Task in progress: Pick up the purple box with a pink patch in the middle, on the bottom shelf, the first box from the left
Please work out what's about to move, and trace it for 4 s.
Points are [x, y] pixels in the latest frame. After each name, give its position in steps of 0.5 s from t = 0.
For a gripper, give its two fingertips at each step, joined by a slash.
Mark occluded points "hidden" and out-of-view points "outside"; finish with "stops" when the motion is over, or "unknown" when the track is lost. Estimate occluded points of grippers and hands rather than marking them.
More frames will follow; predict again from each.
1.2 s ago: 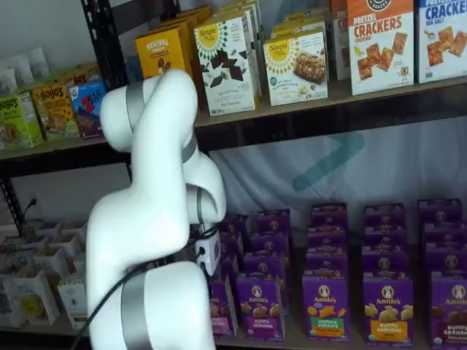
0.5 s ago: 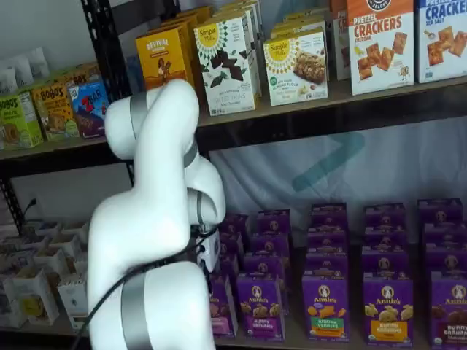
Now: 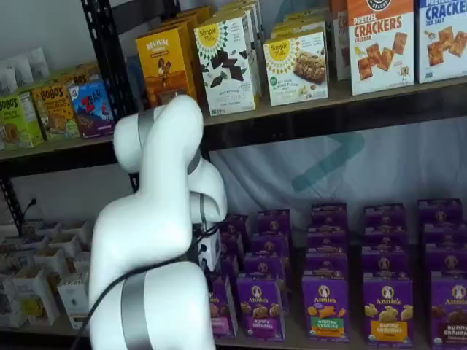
gripper: [208, 289]/[216, 268] [212, 296]/[219, 276] [212, 302]/[220, 282] [213, 304]/[219, 287] [213, 304]/[219, 288] [213, 303]/[218, 290] [213, 302]/[217, 291] [214, 302]/[217, 294] [214, 304]/[216, 297]

